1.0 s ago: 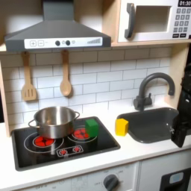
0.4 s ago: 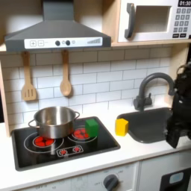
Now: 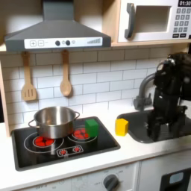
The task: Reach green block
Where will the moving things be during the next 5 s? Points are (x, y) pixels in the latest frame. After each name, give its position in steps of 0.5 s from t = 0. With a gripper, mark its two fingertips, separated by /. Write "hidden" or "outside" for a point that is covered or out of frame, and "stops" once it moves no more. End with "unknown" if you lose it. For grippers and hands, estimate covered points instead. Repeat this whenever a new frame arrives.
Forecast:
gripper: (156, 138)/(172, 133) (136, 130)/(152, 125) (120, 124)/(135, 120) (107, 121)/(122, 117) (98, 119)/(113, 115) (92, 119)/(107, 116) (87, 121)/(101, 118) (85, 125)/(99, 122) (81, 130)/(95, 127) (81, 134)/(95, 131) (80, 134)/(94, 131)

